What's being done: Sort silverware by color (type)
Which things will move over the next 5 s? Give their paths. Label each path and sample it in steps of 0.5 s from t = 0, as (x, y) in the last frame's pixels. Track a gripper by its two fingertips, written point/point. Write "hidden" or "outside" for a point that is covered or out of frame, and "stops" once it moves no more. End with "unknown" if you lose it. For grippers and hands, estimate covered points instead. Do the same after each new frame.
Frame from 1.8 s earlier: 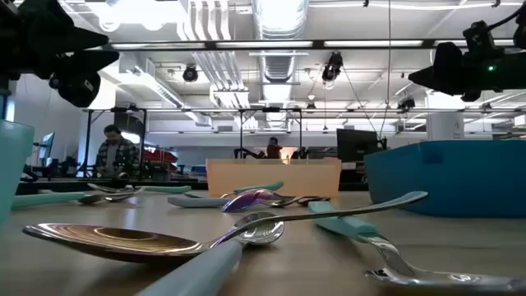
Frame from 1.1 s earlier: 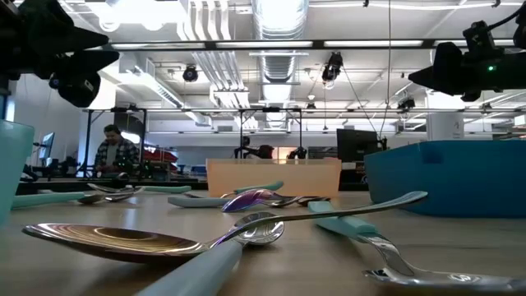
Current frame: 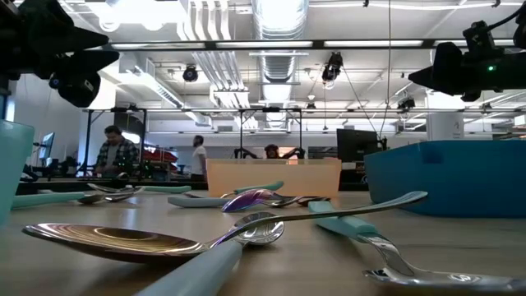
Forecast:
robot's right gripper: (406, 89)/(409, 91) (406, 89)/(409, 91) (406, 89)/(409, 91) (406, 89)/(409, 91) (406, 89)/(409, 91) (406, 89)/(409, 91) (406, 89)/(409, 91) (406, 81)/(410, 84) (408, 77)/(411, 82) (410, 66)/(413, 72) (399, 79)/(404, 83)

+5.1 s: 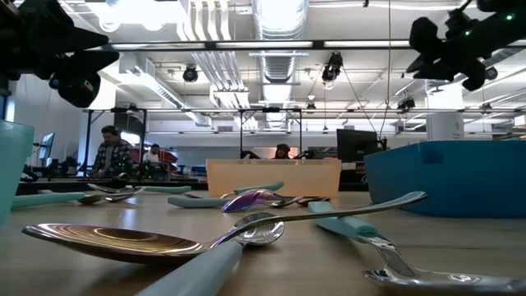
robot's right gripper: (401, 87)/(408, 90) (402, 107)/(409, 108) (420, 140)/(428, 141) (431, 165)/(439, 165) (435, 170)/(443, 169) (438, 175)/(446, 173) (438, 175)/(442, 174) (435, 175)/(445, 174) (438, 182)/(448, 181) (430, 184)/(439, 183) (399, 180)/(407, 181)

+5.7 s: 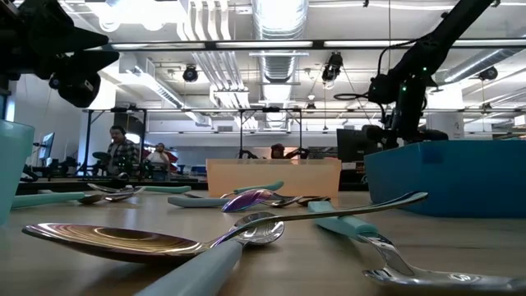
robot's right gripper: (396, 170)/(403, 170) (408, 180)/(414, 179) (407, 180)/(413, 178) (399, 177)/(404, 175) (415, 175)/(419, 172) (438, 181)/(439, 178) (433, 190)/(434, 187) (418, 195)/(418, 192) (392, 192)/(393, 190) (388, 178)/(390, 177) (396, 186)/(398, 185)

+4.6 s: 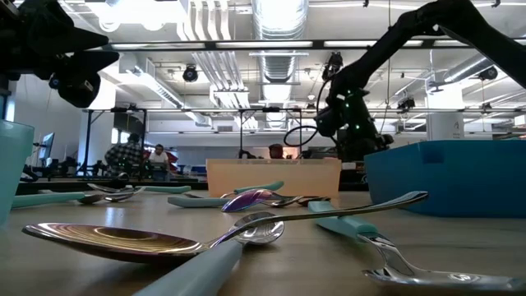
grey-handled utensil: hidden hidden hidden hidden hidden hidden hidden hidden hidden (330, 148) (297, 136)
robot's right gripper: (387, 179)/(390, 178) (399, 188)/(400, 187) (397, 195)/(399, 194) (383, 198)/(385, 197) (382, 199)/(383, 198) (385, 198)/(387, 195) (390, 201)/(393, 200) (401, 213)/(402, 212) (377, 186)/(378, 186) (317, 138)/(318, 139) (283, 130)/(283, 130)

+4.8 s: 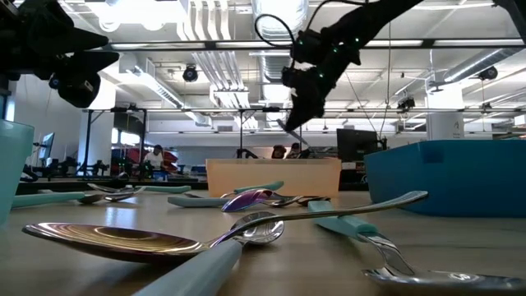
iridescent metal spoon: hidden hidden hidden hidden hidden hidden hidden (430, 108) (470, 126) hidden hidden
robot's right gripper: (288, 128)/(288, 128) (286, 132)/(289, 134) (362, 155)/(367, 153) (398, 180)/(403, 178) (400, 200)/(406, 199) (390, 194)/(390, 193) (383, 138)/(383, 139) (433, 97)/(433, 97) (483, 117)/(483, 117) (477, 128)/(476, 130) (479, 122)/(478, 130)

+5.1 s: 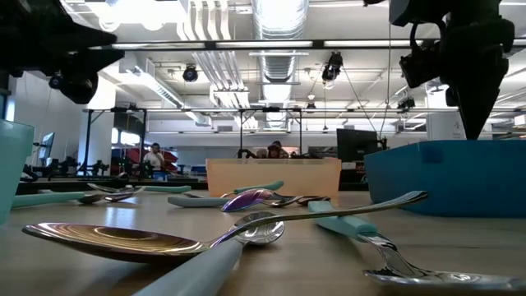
teal-handled fork: (141, 188) (141, 188) (141, 188) (141, 188) (141, 188) (141, 188) (141, 188) (146, 188) (154, 188) stops
robot's left gripper: (124, 54)/(117, 43) (129, 69)/(128, 59) (126, 79)/(128, 69) (125, 67)/(127, 58) (138, 79)/(141, 71) (162, 94)/(166, 87) (151, 147)/(156, 147) (142, 183)/(147, 182) (160, 187)/(164, 187) (158, 186)/(162, 187) (160, 194)/(163, 195)
robot's right gripper: (475, 120)/(475, 127) (428, 104)/(429, 110) (417, 102)/(417, 107) (410, 105)/(410, 108) (400, 113)/(403, 115) stops

